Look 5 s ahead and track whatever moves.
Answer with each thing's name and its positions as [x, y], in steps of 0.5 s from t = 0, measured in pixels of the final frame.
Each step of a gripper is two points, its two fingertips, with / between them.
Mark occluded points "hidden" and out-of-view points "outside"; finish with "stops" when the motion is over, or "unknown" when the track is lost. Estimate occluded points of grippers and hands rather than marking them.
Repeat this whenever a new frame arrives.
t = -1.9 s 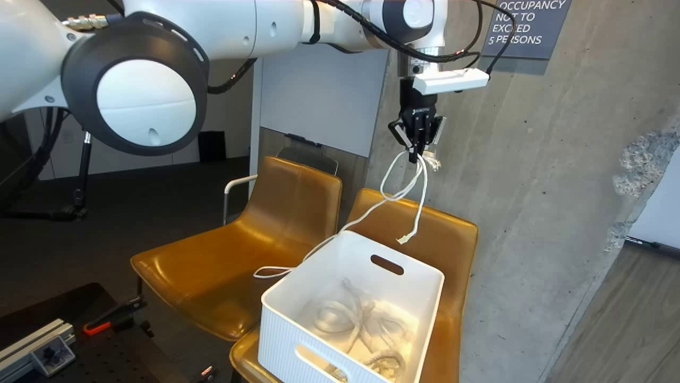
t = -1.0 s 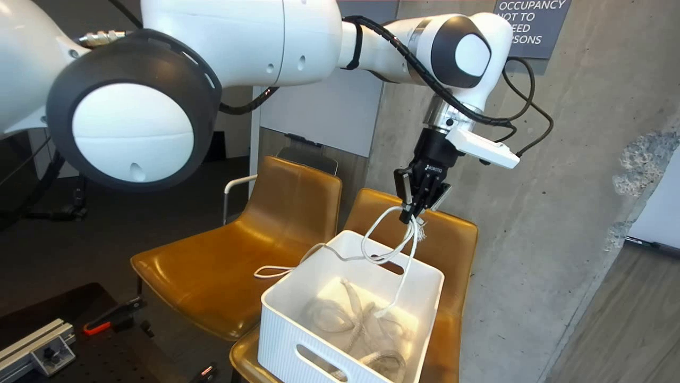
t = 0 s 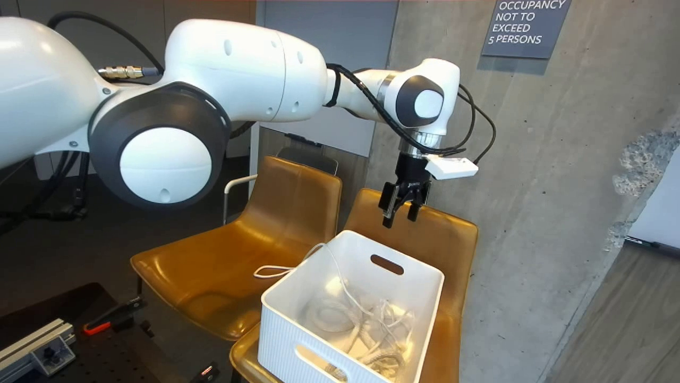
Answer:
gripper: [411, 221]/[388, 227] [375, 212]/[356, 217] [350, 200]/[332, 205] [334, 195]/[317, 199] [335, 197]/[318, 201] [334, 205]/[317, 209] [333, 221]/[315, 224] [331, 235]/[312, 235] [305, 233]/[288, 232] [302, 245]/[285, 243] [315, 259]/[298, 258]

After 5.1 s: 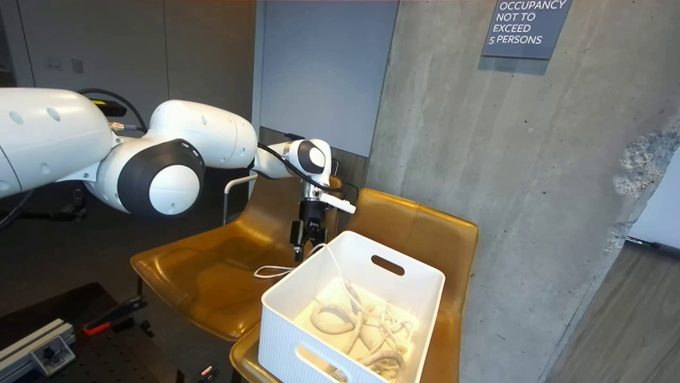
white electrical cord: [353, 305] [353, 305] [354, 301] [372, 288] [387, 265] [403, 241] [419, 217] [422, 202] [424, 189] [426, 185] [428, 178]
white plastic bin: [352, 314] [352, 314] [352, 314] [366, 316] stops
gripper: [316, 261]/[300, 260] [312, 268]/[305, 268] [315, 258]/[315, 258] [367, 228]/[366, 228] [409, 202]/[408, 202] [433, 171]/[432, 171] [464, 100]/[463, 100] [468, 68]/[467, 68] [473, 38]/[472, 39] [480, 32]/[479, 32] [487, 11]/[485, 12]

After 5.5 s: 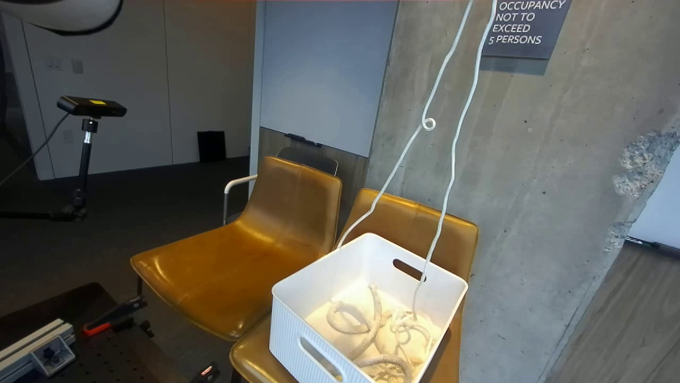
white electrical cord: [429, 171] [433, 167] [442, 169] [445, 173] [442, 186] [441, 216] [423, 258] [409, 289] [401, 297] [393, 306] [389, 313]
gripper: outside outside outside outside outside [482, 48]/[481, 48] [451, 145]/[450, 145] [417, 207]/[417, 207] [386, 206]/[386, 206] [386, 245]/[386, 245] [385, 259]/[380, 259]

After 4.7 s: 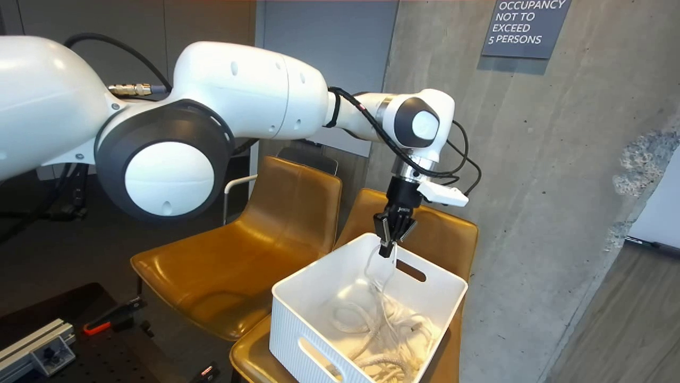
white electrical cord: [390, 310] [387, 316] [385, 322] stops
gripper: [385, 256]/[384, 256] [386, 259]/[379, 259] [389, 256]/[375, 256] [405, 224]/[384, 231] [423, 204]/[401, 212] [423, 203]/[402, 193] [372, 197]/[359, 178] [345, 237]/[342, 215] [327, 241]/[328, 218] [306, 240]/[312, 218] [304, 246]/[315, 245]

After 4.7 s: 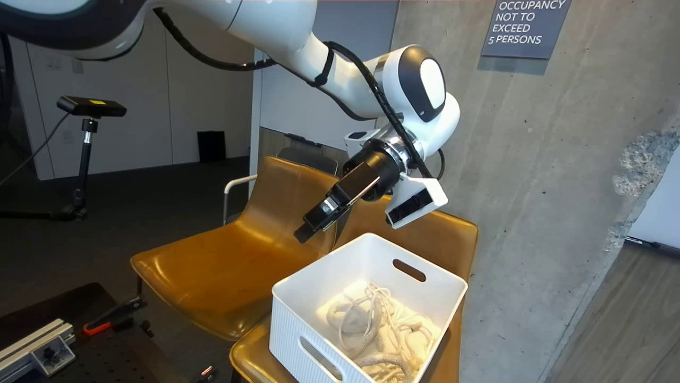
gripper: [300, 239]/[309, 224] [320, 261]/[330, 267] [343, 267]/[349, 284] [337, 281]/[330, 301] [359, 300]/[344, 323] [362, 328]/[343, 348] [373, 348]/[354, 369] [374, 356]/[364, 367] [375, 345]/[375, 345] [379, 285]/[378, 285] [368, 307]/[358, 311]

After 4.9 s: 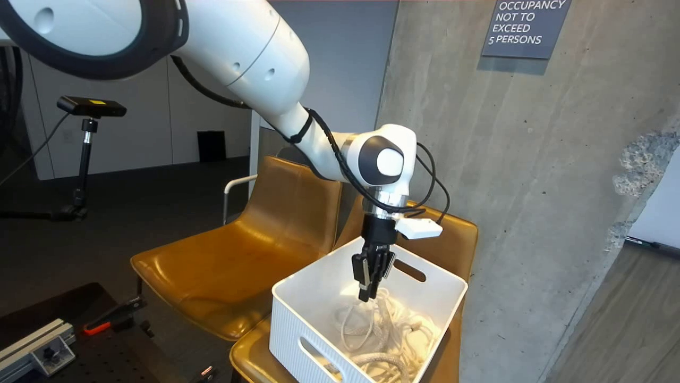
short frayed white rope: [386, 367] [386, 367] [386, 367] [386, 366] [386, 364] [385, 351] [373, 316] [351, 267] [329, 218] [274, 188] [250, 188]
gripper: [371, 297]/[365, 299] [370, 334]/[353, 342] [379, 357]/[363, 374] [371, 367]/outside [369, 367]/[365, 373] [369, 343]/[368, 345] [366, 285]/[364, 286] [367, 224]/[365, 225] [317, 160]/[316, 161] [248, 131]/[248, 131] [236, 138]/[236, 139]

